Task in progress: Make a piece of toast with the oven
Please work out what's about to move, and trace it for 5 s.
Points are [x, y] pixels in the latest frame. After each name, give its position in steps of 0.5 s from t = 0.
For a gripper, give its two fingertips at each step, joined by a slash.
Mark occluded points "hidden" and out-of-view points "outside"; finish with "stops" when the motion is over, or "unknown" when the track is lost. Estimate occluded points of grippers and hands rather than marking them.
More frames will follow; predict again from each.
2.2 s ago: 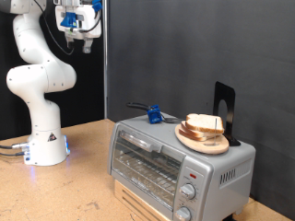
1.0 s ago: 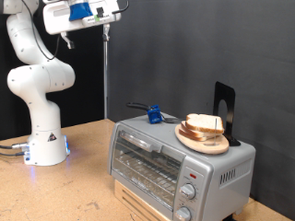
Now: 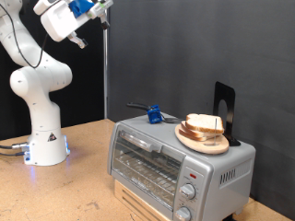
glass oven door with handle: [145, 166] [145, 166] [145, 166] [145, 166] [145, 166] [145, 166] [145, 166] [141, 169] [135, 175] [129, 183] [125, 189]
gripper: [85, 45]/[105, 30] [83, 48]/[100, 32] [91, 78]/[110, 61] [99, 104]/[118, 86] [104, 113]/[123, 95] [106, 123]/[126, 106] [111, 137]/[131, 122] [101, 150]/[123, 136] [82, 160]/[107, 145] [74, 172]/[102, 158] [68, 186]/[98, 171]

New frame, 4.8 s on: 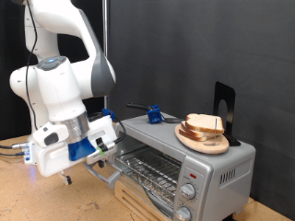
glass oven door with handle: [126, 187] [123, 192] [120, 200] [119, 203] [117, 205] [116, 207] stops
gripper: [72, 181]/[100, 167] [64, 191]/[94, 177] [57, 205]/[88, 191] outside/[80, 209] outside/[78, 216] outside/[66, 213] [49, 213]/[76, 194] [64, 179]/[87, 157] [67, 145]/[89, 122] [76, 136]/[96, 112] [98, 108]/[110, 90]

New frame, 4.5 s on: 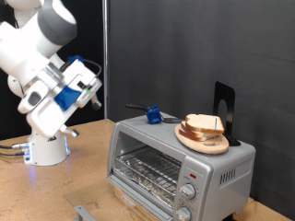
gripper: [76, 136]/[96, 112] [98, 108]/[110, 90] [105, 98]/[113, 81] [129, 79]/[126, 69] [139, 69]/[135, 63] [141, 71]/[138, 65] [145, 82]/[142, 76] [143, 99]/[141, 91] [148, 108]/[145, 100] [152, 112]/[148, 104] [154, 117]/[150, 108]

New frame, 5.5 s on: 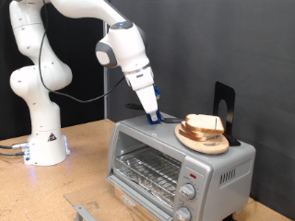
spatula with blue grip block: [157, 114] [157, 114] [158, 103] [154, 97] [143, 98] [127, 99] [118, 99] [115, 98] [115, 101] [122, 103] [132, 102]
gripper: [155, 119]/[151, 110] [154, 117]/[152, 112] [156, 109]/[154, 104] [155, 101]/[154, 95] [141, 101]/[143, 95] [116, 104]/[121, 98] [105, 105]/[111, 98] [105, 100]/[110, 93] [102, 105]/[107, 96] [114, 104]/[118, 97] [128, 99]/[132, 92]

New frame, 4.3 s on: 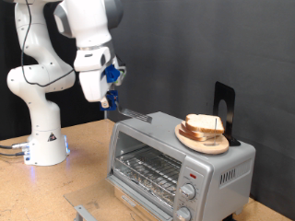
spatula with blue grip block: [118, 103] [128, 102] [138, 101] [147, 100] [149, 102] [152, 104] [157, 105] [162, 107] [167, 110] [171, 119] [175, 122]
gripper: [107, 105]/[111, 98] [124, 100]/[128, 94] [133, 99]/[137, 93] [139, 103]/[143, 96] [141, 104]/[144, 97] [143, 107]/[146, 99] [148, 111]/[152, 103] [154, 111]/[157, 104] [159, 114]/[162, 106] [164, 125]/[168, 118] [168, 127]/[171, 120]

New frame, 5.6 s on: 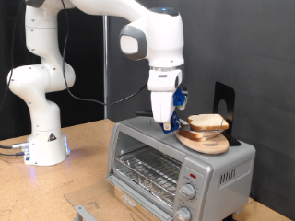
spatula with blue grip block: [175, 122] [175, 119] [175, 118] [177, 117] [179, 116] [176, 110] [173, 104] [172, 95] [164, 89] [161, 91] [141, 90]
slice of white bread: [208, 122] [206, 123] [205, 123] [206, 123] [206, 123] [203, 120] [201, 114] [201, 104] [192, 98] [190, 98] [170, 95]
gripper: [168, 128]/[171, 121] [168, 124]/[171, 117] [168, 123]/[171, 116] [171, 122]/[173, 116] [173, 122]/[176, 115] [171, 117]/[174, 110] [167, 109]/[171, 103] [166, 101]/[170, 95] [158, 94]/[161, 88] [156, 97]/[160, 92] [133, 97]/[138, 91]

